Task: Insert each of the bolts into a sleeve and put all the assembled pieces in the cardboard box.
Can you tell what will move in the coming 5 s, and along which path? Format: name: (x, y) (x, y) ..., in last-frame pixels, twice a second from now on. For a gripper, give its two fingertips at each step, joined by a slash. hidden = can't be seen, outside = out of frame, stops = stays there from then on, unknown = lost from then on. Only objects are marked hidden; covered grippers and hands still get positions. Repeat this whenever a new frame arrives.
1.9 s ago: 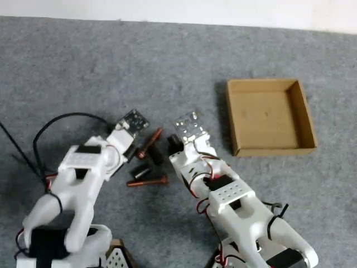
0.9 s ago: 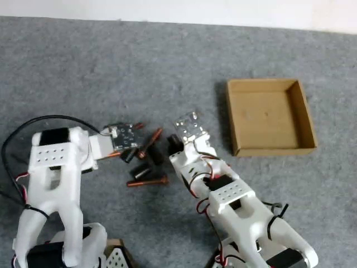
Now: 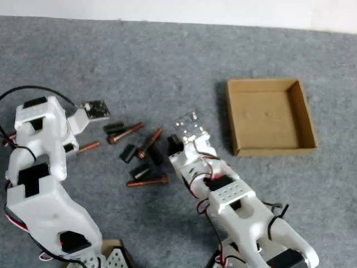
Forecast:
copper bolt: (81, 150) (83, 149) (83, 150) (82, 149) (81, 145) (81, 144) (79, 146) (71, 143) (72, 138) (95, 134) (108, 131)
black sleeve: (175, 142) (175, 142) (175, 142) (175, 142) (175, 142) (175, 142) (175, 142) (175, 142) (174, 139) (172, 139) (161, 151)
left gripper: (73, 150)/(75, 156) (74, 148)/(80, 162) (75, 146)/(88, 157) (75, 146)/(90, 151) (75, 146)/(83, 143) (76, 147)/(80, 140) (74, 149)/(77, 142) (65, 145)/(69, 139) (67, 140)/(72, 134) (89, 133)/(95, 127) (101, 127)/(108, 121)
right gripper: (170, 147)/(181, 141) (170, 147)/(181, 141) (170, 147)/(181, 141) (170, 147)/(181, 141) (170, 147)/(181, 141) (170, 147)/(181, 141) (170, 147)/(181, 141) (170, 147)/(181, 141) (169, 144)/(181, 139) (166, 144)/(178, 138) (155, 156)/(167, 148)

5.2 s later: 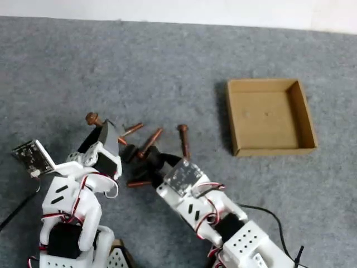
copper bolt: (108, 130) (121, 136) (131, 139) (134, 141) (134, 145) (142, 156) (148, 162) (157, 164) (165, 165) (174, 160) (218, 132)
black sleeve: (155, 157) (154, 161) (153, 162) (153, 162) (153, 164) (154, 164) (155, 164) (158, 163) (163, 162) (172, 157) (216, 130)
left gripper: (100, 126)/(107, 120) (115, 132)/(122, 126) (126, 136)/(133, 130) (128, 139)/(135, 133) (129, 143)/(136, 137) (138, 152)/(146, 146) (143, 157)/(151, 152) (144, 159)/(170, 156) (132, 154)/(161, 143) (116, 147)/(129, 139) (97, 147)/(102, 146)
right gripper: (148, 162)/(160, 154) (147, 165)/(159, 155) (147, 166)/(158, 156) (147, 166)/(158, 156) (146, 168)/(158, 157) (147, 168)/(159, 158) (148, 169)/(161, 158) (151, 166)/(162, 156) (154, 162)/(164, 152) (163, 156)/(174, 147) (208, 128)/(221, 123)

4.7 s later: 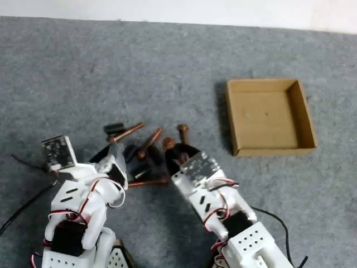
copper bolt: (179, 156) (244, 116) (256, 113) (267, 110) (277, 108) stops
black sleeve: (176, 153) (243, 114) hidden hidden hidden (278, 107) stops
left gripper: (110, 145)/(116, 142) (88, 149)/(93, 149) stops
right gripper: (168, 152)/(179, 145) (234, 112)/(248, 108) (244, 110)/(259, 107) (254, 109)/(271, 106) (252, 111)/(270, 108) (206, 130)/(223, 125) (182, 149)/(197, 143) (181, 152)/(195, 146) (180, 152)/(194, 145) stops

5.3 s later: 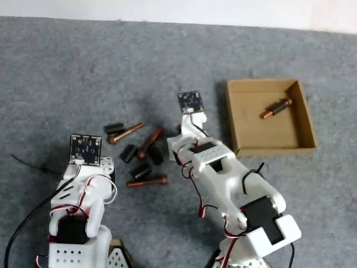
left gripper: (89, 147)/(95, 147) (89, 147)/(95, 147) (89, 147)/(95, 147) (81, 146)/(87, 146) (79, 146)/(85, 146) stops
right gripper: (178, 150)/(192, 144) (182, 149)/(197, 143) (184, 148)/(198, 143) (181, 149)/(195, 143) (165, 155)/(179, 147) (151, 160)/(164, 150) (150, 160)/(163, 150) (149, 159)/(161, 151) (150, 159)/(160, 152) (155, 156)/(165, 150) (157, 159)/(167, 151)

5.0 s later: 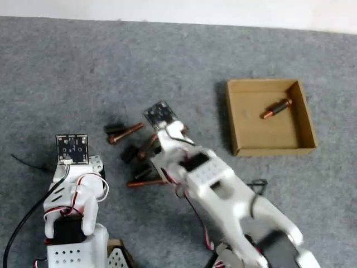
black sleeve: (161, 154) (178, 146) (187, 146) (193, 145) stops
left gripper: (78, 146)/(83, 146) (78, 146)/(83, 146) (77, 144)/(82, 144) (74, 135)/(79, 135) (81, 125)/(86, 125) (105, 121)/(111, 123) (114, 130)/(123, 137) (116, 131)/(124, 140) stops
right gripper: (157, 159)/(167, 151) (172, 150)/(184, 143) (180, 149)/(193, 143) (186, 146)/(199, 141) (189, 142)/(202, 137) stops

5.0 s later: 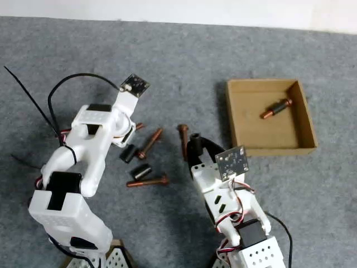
copper bolt: (126, 133) (125, 133) (123, 135) (121, 137) (118, 139) (115, 141) (110, 144) (93, 144) (63, 139) (51, 136) (54, 142)
left gripper: (118, 131)/(126, 141) (115, 132)/(123, 143) (115, 133)/(121, 144) (113, 135)/(119, 144) (111, 138)/(117, 145) (110, 141)/(115, 147) (104, 144)/(109, 150) (85, 143)/(89, 150) (55, 139)/(58, 146) (41, 136)/(45, 143) (40, 136)/(48, 149)

